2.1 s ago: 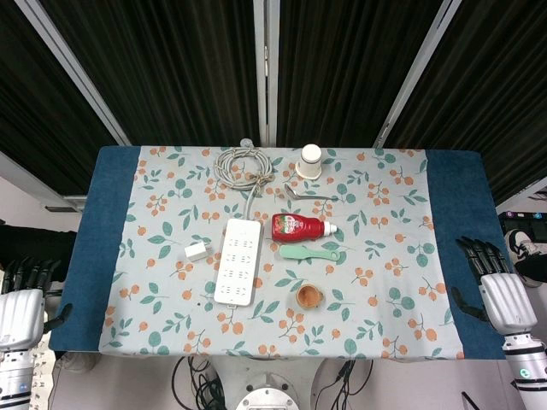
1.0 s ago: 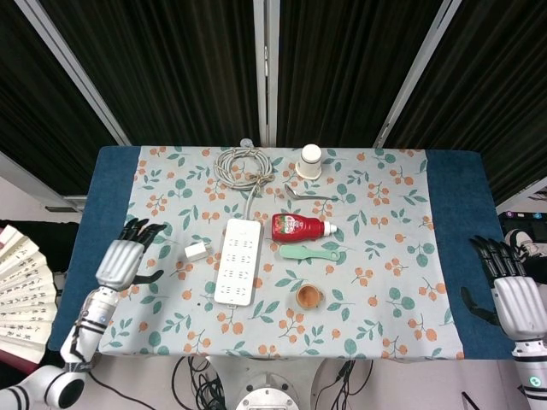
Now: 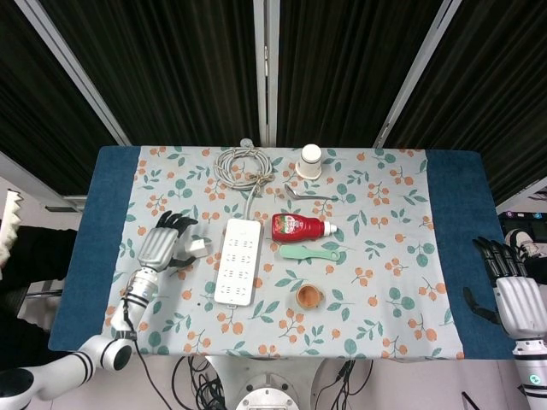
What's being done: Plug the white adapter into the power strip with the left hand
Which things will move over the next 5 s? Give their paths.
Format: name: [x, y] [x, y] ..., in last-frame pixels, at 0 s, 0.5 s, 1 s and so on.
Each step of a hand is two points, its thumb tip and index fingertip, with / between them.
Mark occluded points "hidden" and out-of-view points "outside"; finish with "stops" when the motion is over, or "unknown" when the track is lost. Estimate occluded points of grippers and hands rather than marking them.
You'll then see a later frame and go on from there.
white adapter: [197, 249] [196, 249] [194, 249] [181, 247] [180, 255] [186, 258] [186, 260] [186, 260] [186, 259] [186, 258] [193, 252]
left robot hand: [193, 259]/[197, 222] [194, 259]/[195, 237] [191, 257]/[192, 240] [176, 256]/[180, 238] [170, 262]/[183, 240] [174, 266]/[190, 242] [175, 267]/[191, 243] [178, 268]/[189, 244] [181, 266]/[187, 245] [182, 265]/[187, 246] [190, 259]/[191, 241]
right robot hand: [466, 289]/[473, 240] [465, 288]/[473, 239] [467, 288]/[475, 239] [468, 289]/[477, 240] [469, 290]/[478, 242] [470, 290]/[480, 242] [471, 289]/[481, 241] [477, 285]/[487, 236] stops

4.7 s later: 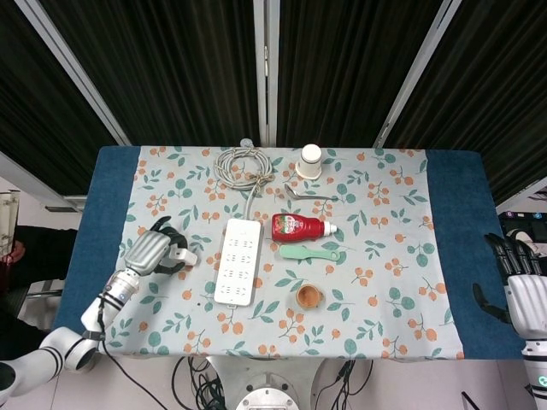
white adapter: [186, 257] [198, 249] [215, 250] [229, 250] stops
left robot hand: [183, 264]/[184, 246] [195, 256]/[196, 238] [215, 259]/[218, 240] [230, 260]/[235, 242] [228, 260]/[233, 242] [226, 260]/[231, 242] [226, 260]/[232, 243] [228, 260]/[235, 242] [230, 260]/[238, 242] [232, 261]/[238, 243] [227, 266]/[243, 231]
right robot hand: [475, 284]/[485, 235] [474, 283]/[485, 233] [481, 282]/[491, 232] [485, 281]/[497, 231] [485, 281]/[497, 231] [485, 281]/[497, 232] [485, 282]/[497, 233] [488, 283]/[499, 234] stops

